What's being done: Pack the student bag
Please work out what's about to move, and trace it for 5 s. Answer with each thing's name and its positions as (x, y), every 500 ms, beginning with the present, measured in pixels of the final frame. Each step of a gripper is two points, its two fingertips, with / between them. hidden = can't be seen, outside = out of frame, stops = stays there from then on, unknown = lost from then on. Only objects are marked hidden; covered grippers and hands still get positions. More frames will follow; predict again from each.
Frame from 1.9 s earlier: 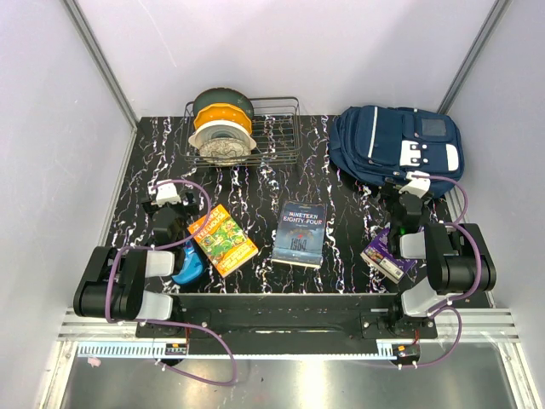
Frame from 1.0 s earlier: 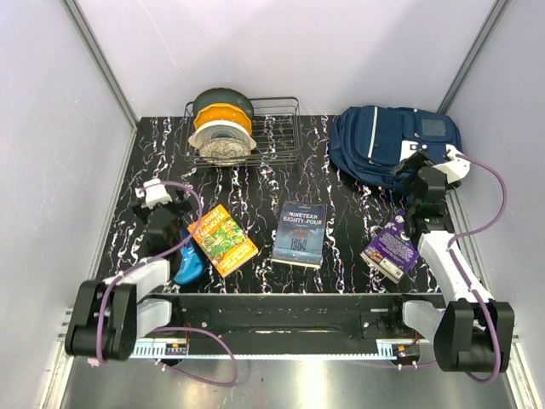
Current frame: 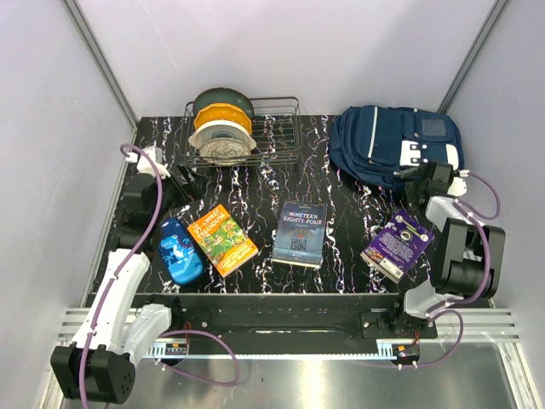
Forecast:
navy blue backpack: (395, 148) (395, 148) (393, 148) (380, 149) (364, 150) (353, 148) (342, 146) (337, 148) (335, 159) (333, 166) (333, 168)
wire dish rack with plates: (241, 130) (241, 130) (241, 130) (241, 130) (240, 130) (236, 130) (224, 128) (216, 127) stops
robot's left gripper: (181, 185)/(206, 178) (185, 190)/(210, 183) (190, 190)/(214, 185) (199, 192)/(222, 188) (199, 192)/(223, 189) (199, 192)/(223, 190) (199, 192)/(222, 190) (210, 192)/(234, 193) (282, 204)/(306, 215) (312, 211)/(333, 219) (320, 209)/(338, 214)
robot's right gripper: (404, 176)/(411, 201) (405, 173)/(410, 191) (406, 179)/(406, 179) (403, 186)/(403, 186) (396, 178)/(396, 178) (379, 172)/(379, 172) (358, 170)/(358, 170) (350, 171)/(350, 171) (357, 180)/(357, 180) (359, 188)/(359, 188) (357, 186)/(357, 186)

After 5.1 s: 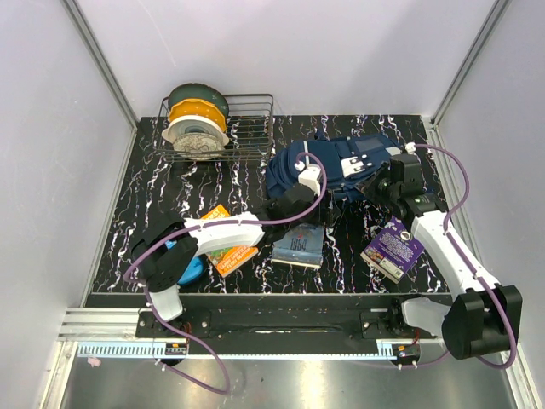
navy blue backpack: (333, 169) (335, 170) (335, 170) (338, 171) (339, 173) (333, 179) (337, 181) (337, 181) (335, 181) (343, 182) (350, 184)
robot's left gripper: (320, 206)/(338, 211) (325, 202)/(335, 204) (327, 197)/(334, 198) (332, 196)/(332, 196) (315, 207)/(315, 207) (306, 218)/(306, 218) (317, 229)/(317, 229) (321, 233)/(321, 234) (321, 233)/(321, 233) (315, 222)/(315, 222) (286, 213)/(286, 213)
robot's right gripper: (357, 186)/(357, 186) (358, 185)/(358, 185) (359, 184)/(359, 184) (359, 185)/(359, 185) (371, 190)/(371, 190) (366, 194)/(382, 207) (346, 218)/(351, 233) (331, 210)/(335, 221) (331, 215)/(332, 217) (349, 209)/(349, 209) (372, 210)/(372, 210)

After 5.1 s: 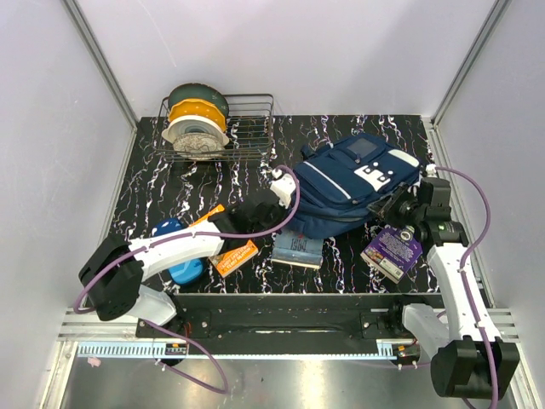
navy blue backpack: (352, 185) (355, 189) (358, 192) (354, 188) (350, 189) (345, 196) (342, 202) (334, 194) (337, 193) (342, 197) (340, 199)
robot's left gripper: (286, 214)/(286, 214) (300, 214)/(300, 214) (307, 219)/(307, 219) (306, 219)/(306, 219) (289, 209)/(289, 209) (281, 196)/(281, 196) (285, 195)/(285, 195) (285, 210)/(285, 210) (281, 201)/(281, 201) (282, 195)/(282, 195) (280, 186)/(295, 193)
robot's right gripper: (370, 206)/(373, 209) (344, 210)/(350, 220) (335, 219)/(339, 233) (336, 221)/(336, 221) (346, 210)/(346, 210) (368, 191)/(368, 191) (361, 192)/(361, 192) (334, 167)/(334, 167) (365, 179)/(365, 179) (364, 180)/(364, 180) (361, 181)/(361, 181)

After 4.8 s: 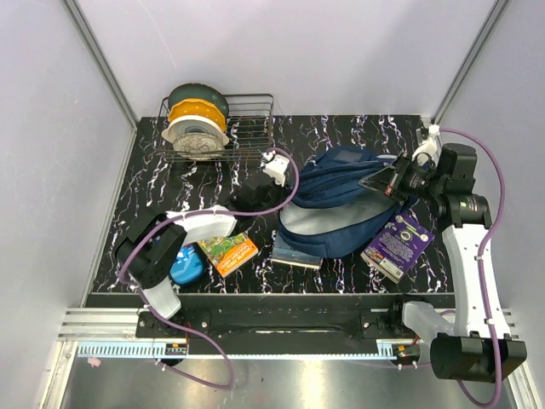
navy blue backpack: (341, 202) (340, 195) (339, 188) (337, 187) (333, 191) (329, 195) (332, 191) (329, 191) (332, 188) (331, 186) (329, 175)
robot's left gripper: (286, 191)/(286, 191) (265, 167)/(290, 179) (289, 151)/(308, 176) (321, 186)/(330, 217) (331, 191)/(334, 199) (332, 178)/(333, 179) (336, 175)/(337, 176) (329, 181)/(330, 182) (347, 206)/(347, 206) (343, 212)/(343, 213) (322, 184)/(338, 203)
robot's right gripper: (361, 182)/(361, 182) (359, 174)/(359, 174) (356, 166)/(356, 166) (355, 183)/(355, 183) (353, 187)/(353, 187) (356, 169)/(360, 172) (375, 187)/(399, 200) (403, 227)/(421, 253) (399, 235)/(412, 261) (406, 237)/(417, 263) (411, 237)/(421, 264)

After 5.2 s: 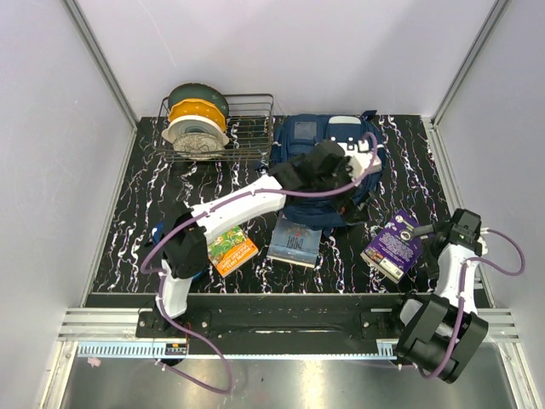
purple book: (397, 245) (397, 245) (397, 244) (395, 237) (396, 239) (394, 237) (388, 231) (386, 227) (385, 227) (384, 229) (390, 236)
robot's left gripper: (355, 195)/(368, 217) (363, 233)/(375, 251) (369, 236)/(383, 251) (371, 238)/(384, 250) (371, 238)/(384, 250) (369, 237)/(383, 248) (366, 237)/(379, 247) (366, 237)/(379, 247) (365, 238)/(378, 246) (364, 239)/(376, 246) (369, 240)/(378, 246)
robot's right gripper: (415, 239)/(424, 267) (412, 238)/(419, 265) (409, 236)/(416, 262) (409, 224)/(416, 248) (417, 233)/(425, 259) (408, 221)/(414, 244) (401, 218)/(411, 235) (400, 214)/(408, 225) (399, 217)/(406, 226) (395, 218)/(403, 228) (382, 242)/(385, 246)

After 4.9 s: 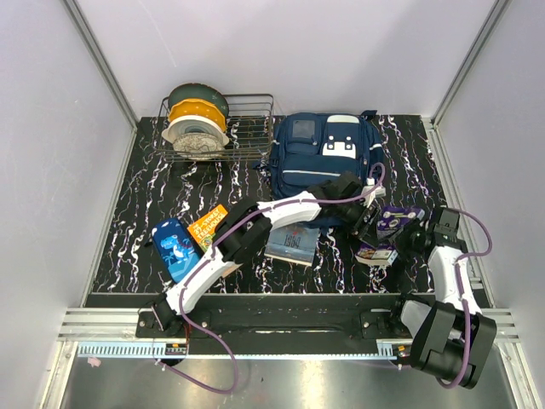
purple book: (389, 235) (392, 235) (387, 200) (358, 190) (343, 191) (322, 180) (321, 159) (320, 168) (324, 169) (353, 181) (406, 205)
robot's left gripper: (368, 240)/(378, 247) (363, 237)/(376, 248) (323, 173)/(339, 187) (325, 150)/(337, 159) (335, 159)/(338, 162) (315, 148)/(317, 149) (305, 129)/(306, 128) (302, 139)/(304, 138) (305, 141)/(306, 140) (287, 158)/(306, 157) (307, 184)/(321, 206)
robot's right gripper: (381, 240)/(385, 246) (389, 241)/(391, 245) (377, 204)/(379, 207) (352, 204)/(353, 205) (334, 208)/(335, 209) (333, 199)/(338, 208) (341, 195)/(344, 205) (334, 190)/(336, 197) (329, 190)/(329, 191) (353, 199)/(354, 201) (406, 227)/(408, 231)

